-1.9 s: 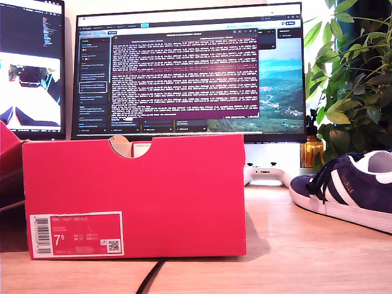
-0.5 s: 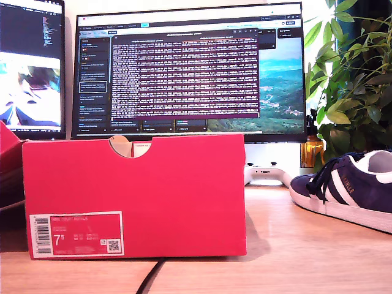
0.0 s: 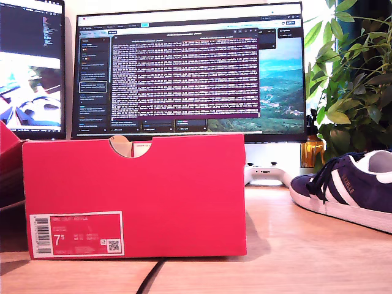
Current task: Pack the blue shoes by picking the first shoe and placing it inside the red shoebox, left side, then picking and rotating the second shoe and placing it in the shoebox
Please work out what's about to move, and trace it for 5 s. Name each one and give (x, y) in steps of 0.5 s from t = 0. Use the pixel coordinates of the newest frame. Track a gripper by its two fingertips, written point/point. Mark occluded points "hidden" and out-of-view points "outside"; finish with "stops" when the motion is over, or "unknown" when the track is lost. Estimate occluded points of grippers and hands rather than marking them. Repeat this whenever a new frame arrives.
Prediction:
blue sneaker with white stripes: (355, 192) (355, 192) (355, 192) (355, 192) (355, 192) (353, 193) (352, 190) (341, 150) (259, 80) (173, 59) (151, 105)
left gripper: outside outside (29, 202)/(29, 197) (35, 202)/(35, 197) (37, 203)/(37, 198) (38, 219)/(38, 214) (38, 235)/(38, 229) stops
right gripper: outside outside outside (376, 153)/(391, 150) (359, 181)/(390, 171) (355, 209)/(382, 193) (343, 190)/(362, 182) (314, 149)/(331, 144) (238, 71)/(252, 75) (158, 51)/(171, 57) (135, 93)/(148, 100)

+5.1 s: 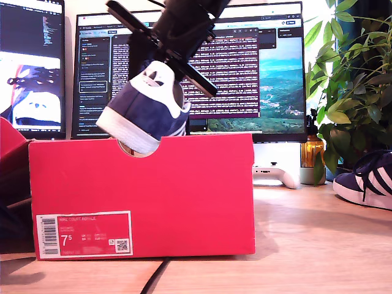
blue sneaker with white stripes: (146, 114) (140, 164) (137, 174) (135, 176) (133, 178) stops
right gripper: (130, 101)/(144, 108) (127, 153)/(138, 159) (123, 161)/(136, 167) (114, 151)/(137, 162) (105, 140)/(138, 157) (147, 72)/(181, 95) (265, 96)/(295, 96) (302, 109)/(346, 100) (351, 105)/(381, 92) outside outside

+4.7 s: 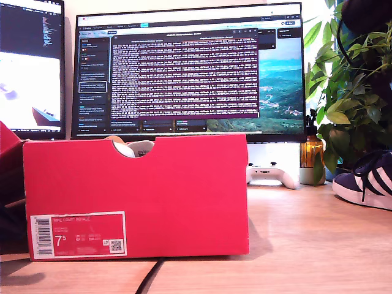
blue sneaker with white stripes: (377, 181) (377, 181) (377, 181) (367, 161) (349, 127) (332, 94) (254, 72) (201, 86) (199, 112) (198, 137) (196, 162)
right gripper: outside outside outside outside outside (369, 85)/(380, 80) (281, 58)/(289, 56) (216, 66)/(221, 61) (207, 94)/(213, 90) (199, 122)/(206, 119) (191, 149)/(198, 148)

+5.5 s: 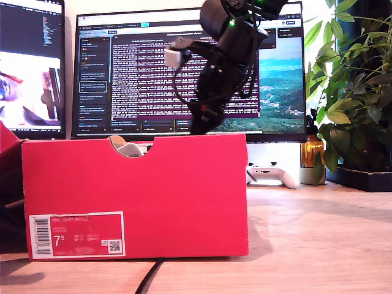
left gripper: (36, 238)/(36, 232) (36, 238)/(36, 232) (31, 237)/(34, 230) (29, 228)/(30, 222) outside outside outside outside outside outside outside
right gripper: (187, 148)/(195, 147) (183, 102)/(187, 100) (184, 99)/(188, 100) (192, 105)/(196, 106) (215, 112)/(218, 113) (231, 107)/(235, 108) (242, 89)/(246, 90) (267, 81)/(272, 82) (301, 69)/(307, 71) (334, 57)/(340, 59) (355, 48)/(360, 50)

